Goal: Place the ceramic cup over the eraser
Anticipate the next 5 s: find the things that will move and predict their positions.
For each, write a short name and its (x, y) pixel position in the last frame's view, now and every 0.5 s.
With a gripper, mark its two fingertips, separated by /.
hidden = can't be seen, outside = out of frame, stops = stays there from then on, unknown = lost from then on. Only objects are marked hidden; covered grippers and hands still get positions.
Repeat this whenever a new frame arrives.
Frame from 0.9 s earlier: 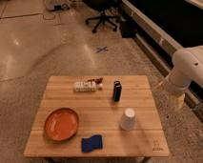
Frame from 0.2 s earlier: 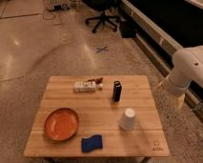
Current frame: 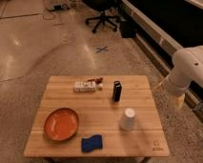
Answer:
white cup: (128, 120) (128, 120) (128, 120) (128, 120) (128, 120) (128, 120) (128, 120) (128, 120) (128, 120) (128, 113) (127, 101)
robot's right gripper: (173, 108)/(151, 90) (173, 108)/(151, 91) (173, 108)/(151, 91) (173, 108)/(151, 91) (158, 114)/(136, 98) (145, 119)/(123, 104) (138, 119)/(117, 106) (136, 118)/(117, 107) (131, 116)/(123, 111) (129, 109)/(128, 108) (127, 93)/(126, 92)

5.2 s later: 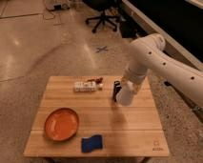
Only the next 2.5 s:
white cup: (126, 95) (121, 85) (117, 80) (117, 81) (117, 84) (116, 87)
robot's right gripper: (126, 88)/(125, 87) (121, 78)/(120, 77) (117, 73)/(115, 73) (117, 75)/(115, 74) (121, 80)/(109, 75) (125, 85)/(106, 77)

